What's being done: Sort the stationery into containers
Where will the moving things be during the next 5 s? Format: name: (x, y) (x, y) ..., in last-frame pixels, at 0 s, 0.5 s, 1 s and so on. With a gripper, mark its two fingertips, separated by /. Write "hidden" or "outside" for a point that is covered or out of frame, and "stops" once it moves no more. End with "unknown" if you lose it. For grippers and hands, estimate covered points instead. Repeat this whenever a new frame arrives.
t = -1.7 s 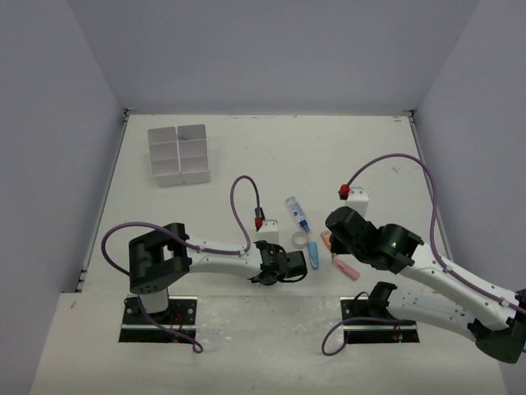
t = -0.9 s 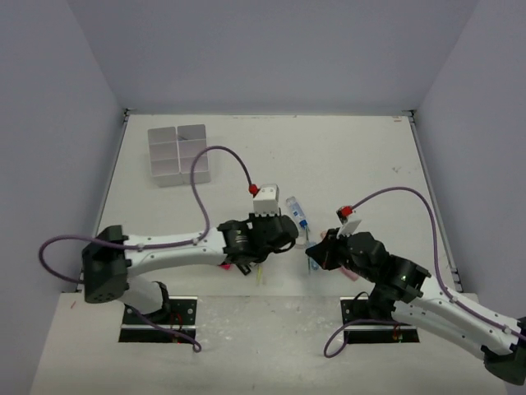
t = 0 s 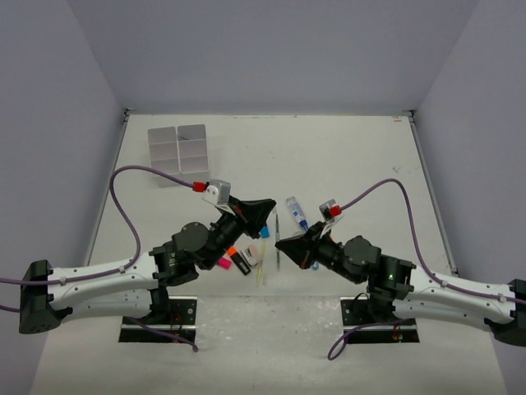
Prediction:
dark green pen: (278, 242) (278, 240) (279, 239) (284, 232) (282, 224) (279, 221) (275, 224) (272, 227) (273, 227) (274, 219) (268, 214)
robot's left gripper: (273, 199)/(273, 199) (275, 198)/(275, 199) (276, 199)/(277, 199) (283, 199)/(283, 199) (281, 194)/(282, 194) (285, 203)/(285, 203) (284, 208)/(285, 209) (275, 191)/(280, 195) (275, 194)/(275, 195) (278, 189)/(279, 189) (271, 183)/(274, 185)
robot's right gripper: (277, 242)/(277, 242) (278, 241)/(278, 240) (278, 240)/(278, 240) (283, 231)/(284, 231) (283, 225)/(284, 224) (279, 221)/(279, 221) (264, 227)/(265, 226) (261, 233)/(261, 231) (262, 234)/(263, 232) (265, 221)/(266, 219) (263, 216)/(264, 215)

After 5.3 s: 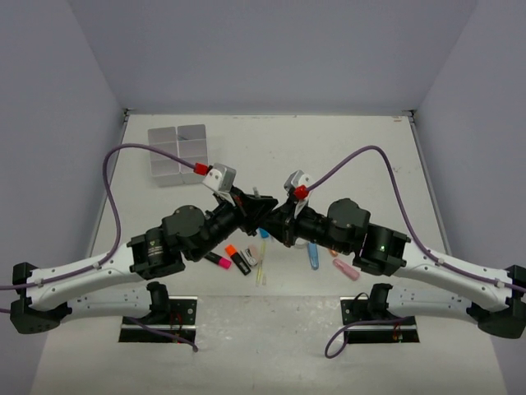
dark green pen: (264, 214) (238, 171) (225, 157) (213, 143) (202, 129) stops
robot's left gripper: (274, 197)/(275, 198) (235, 149)/(237, 149) (165, 101)/(166, 100) (173, 108)/(174, 107) (159, 118)/(180, 102) (149, 156)/(176, 138) (161, 202)/(191, 194) (164, 202)/(194, 195) stops
robot's right gripper: (256, 220)/(257, 218) (259, 220)/(283, 199) (281, 226)/(307, 212) (279, 229)/(302, 213) (269, 227)/(294, 215) (266, 246)/(275, 246) (261, 254)/(265, 254) (263, 258)/(266, 258) (258, 259)/(262, 259) (256, 260)/(260, 260) (251, 260)/(255, 260)

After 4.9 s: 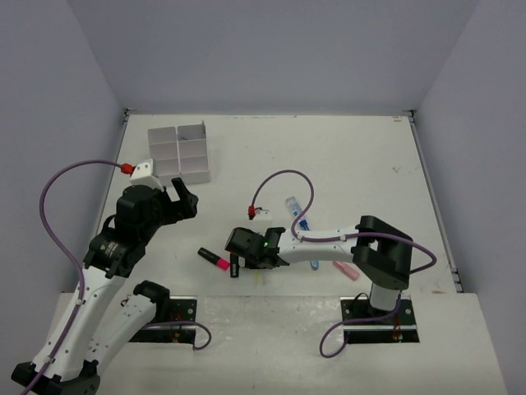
yellow pen: (257, 264) (267, 265) (279, 267) (289, 267) (291, 267) (286, 267) (299, 252) (346, 222) (373, 226) (376, 228) (377, 229)
clear pen cap: (265, 280) (270, 279) (284, 278) (294, 277) (298, 275) (307, 273) (311, 272) (312, 271) hidden hidden hidden
robot's left gripper: (166, 203)/(196, 197) (167, 203)/(196, 198) (168, 203)/(197, 198) (168, 203)/(198, 198) (169, 203)/(199, 199) (169, 204)/(199, 199) (173, 204)/(202, 199) (250, 245)/(280, 244) (308, 267)/(322, 265) (309, 270)/(315, 269) (308, 265)/(311, 265)
robot's right gripper: (252, 261)/(256, 260) (253, 262)/(256, 261) (251, 252)/(257, 252) (290, 255)/(301, 255) (291, 259)/(299, 259) (283, 256)/(286, 256) (280, 256)/(280, 256) (354, 211)/(354, 211) (377, 216)/(377, 216) (381, 218)/(381, 218) (380, 218)/(381, 218)

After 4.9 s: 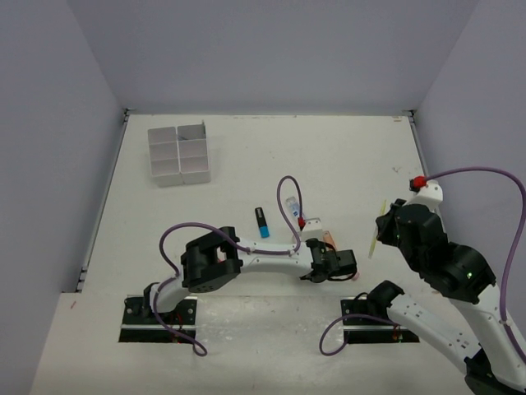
yellow pen: (377, 229) (360, 234) (318, 244) (273, 249) (260, 243) (259, 241) (258, 239) stops
robot's left gripper: (308, 265)/(311, 265) (310, 266)/(310, 266) (264, 206)/(265, 206) (256, 198)/(256, 198) (255, 200)/(255, 200) (254, 200)/(254, 200) (254, 197)/(254, 197) stops
robot's right gripper: (380, 218)/(381, 218) (378, 219)/(379, 219) (314, 235)/(314, 235) (267, 244)/(267, 244) (258, 235)/(258, 234) (258, 232)/(258, 232) (257, 231)/(257, 230) stops

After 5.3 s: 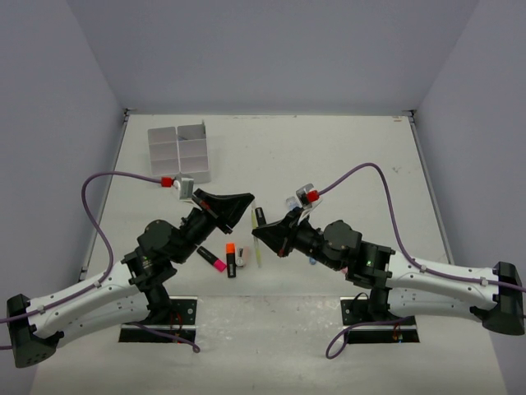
yellow pen: (256, 237) (257, 237) (258, 236) (258, 234) (257, 228) (255, 222) (251, 220) (248, 218) (246, 219) (246, 221) (245, 213)
clear pen cap: (253, 204) (254, 204) (254, 204) (254, 203) (252, 199) (249, 196) (246, 194) (244, 192) (242, 193) (243, 195) (238, 188)
robot's left gripper: (252, 194)/(252, 194) (251, 193)/(251, 193) (252, 193)/(252, 194) (253, 194)/(253, 194) (255, 193)/(255, 193) (249, 188)/(249, 188) (254, 193)/(254, 193) (252, 196)/(252, 197) (243, 180)/(252, 188) (250, 182)/(251, 183) (251, 180)/(251, 181)
robot's right gripper: (254, 230)/(254, 229) (255, 230)/(255, 229) (257, 228)/(258, 228) (257, 226)/(258, 226) (258, 220)/(258, 219) (252, 211)/(252, 210) (249, 208)/(250, 208) (238, 222)/(239, 221) (239, 223)/(239, 222) (239, 224)/(239, 224) (240, 215)/(241, 214)

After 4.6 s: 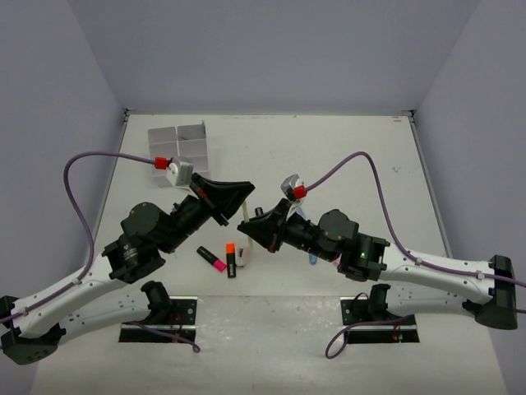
yellow pen: (247, 221) (244, 211) (247, 206) (250, 200) hidden hidden hidden hidden hidden (188, 134) (188, 134)
clear pen cap: (243, 195) (237, 187) (239, 181) (242, 175) hidden hidden hidden hidden hidden (182, 128) (182, 128)
robot's left gripper: (252, 183)/(252, 183) (248, 178)/(248, 178) (240, 176)/(243, 177) (248, 179)/(249, 180) (216, 148)/(217, 147) (166, 114)/(167, 113) (170, 108)/(170, 108) (167, 121)/(181, 108) (165, 132)/(189, 113) (187, 203)/(214, 196) (187, 208)/(214, 204)
robot's right gripper: (239, 225)/(240, 224) (239, 212)/(240, 211) (239, 210)/(240, 209) (243, 206)/(244, 205) (269, 218)/(295, 203) (289, 219)/(315, 210) (290, 227)/(315, 217) (284, 228)/(309, 218) (278, 219)/(299, 215) (294, 217)/(308, 213) (305, 228)/(317, 226)

